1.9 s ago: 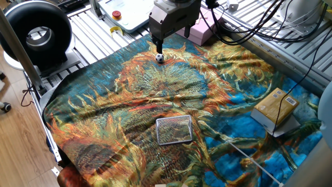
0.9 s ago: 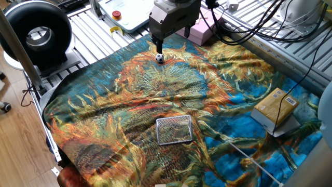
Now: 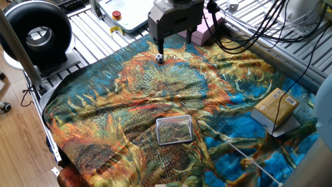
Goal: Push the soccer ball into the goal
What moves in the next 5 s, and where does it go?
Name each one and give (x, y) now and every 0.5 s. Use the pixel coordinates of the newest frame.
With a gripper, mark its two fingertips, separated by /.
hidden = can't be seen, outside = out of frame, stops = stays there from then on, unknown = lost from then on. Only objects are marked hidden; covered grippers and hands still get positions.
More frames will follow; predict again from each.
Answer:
gripper: (176, 48)/(177, 47) (176, 49)/(178, 49) (177, 48)/(179, 48) (177, 47)/(179, 47) (177, 51)/(179, 50) (179, 55)/(181, 54) (177, 50)/(179, 49) (176, 48)/(179, 48) (176, 48)/(178, 48) (171, 47)/(173, 47) (157, 48)/(159, 48)

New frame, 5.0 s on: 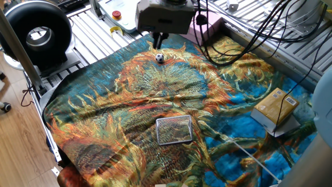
gripper: (157, 48)/(159, 48) (157, 49)/(159, 49) (164, 49)/(166, 49) (164, 42)/(166, 42) (164, 30)/(166, 30) (167, 15)/(169, 14) (163, 8)/(165, 7) (158, 13)/(160, 13) (159, 17)/(160, 17) (163, 19)/(165, 19) (167, 23)/(169, 23)

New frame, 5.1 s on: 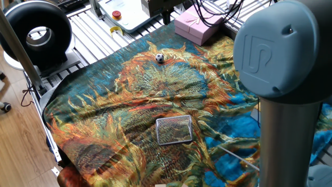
gripper: (167, 23)/(169, 23) (168, 23)/(169, 22) (167, 24)/(169, 24) (166, 27)/(168, 27) (167, 32)/(168, 31) (165, 37)/(167, 36) (159, 41)/(161, 40) (157, 43)/(159, 43) (155, 47)/(157, 47) (154, 50)/(155, 50) (155, 54)/(157, 53)

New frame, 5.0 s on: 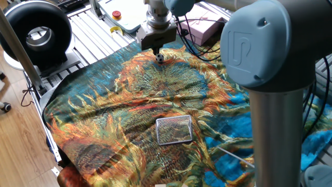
small black and white soccer ball: (160, 58) (162, 61) (163, 62) (167, 64) (167, 65) (169, 67) (171, 68) (173, 70) stops
gripper: (155, 54)/(157, 53) (157, 57)/(159, 57) (161, 59)/(163, 58) (161, 61)/(163, 61) (164, 62)/(166, 61) (165, 64)/(166, 64) (169, 64)/(171, 63) (172, 64)/(174, 64) (171, 66)/(172, 66) (173, 65)/(175, 64) (173, 63)/(175, 63)

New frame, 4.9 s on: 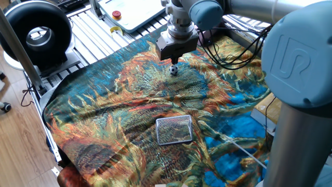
small black and white soccer ball: (173, 70) (173, 70) (173, 70) (173, 70) (174, 71) (176, 72) (178, 74) (181, 77) (182, 77) (182, 79) (183, 82)
gripper: (173, 63)/(175, 63) (174, 63)/(176, 62) (176, 61)/(178, 61) (176, 60)/(177, 59) (174, 62)/(176, 61) (172, 67)/(174, 66) (175, 70)/(177, 69) (178, 73)/(179, 73) (184, 73)/(185, 72) (185, 75)/(186, 75) (182, 78)/(183, 77)

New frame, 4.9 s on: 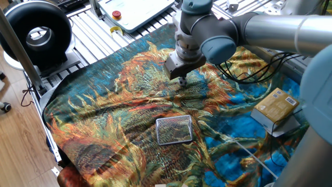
small black and white soccer ball: (183, 81) (183, 84) (184, 85) (185, 86) (184, 87) (180, 88) (176, 90) (172, 89) stops
gripper: (182, 77)/(184, 77) (181, 79)/(183, 78) (181, 81)/(183, 80) (185, 81)/(186, 81) (188, 82)/(190, 81) (188, 87)/(189, 86) (183, 90)/(185, 89) (180, 86)/(181, 85) (174, 76)/(176, 75) (163, 74)/(164, 73) (158, 75)/(160, 75)

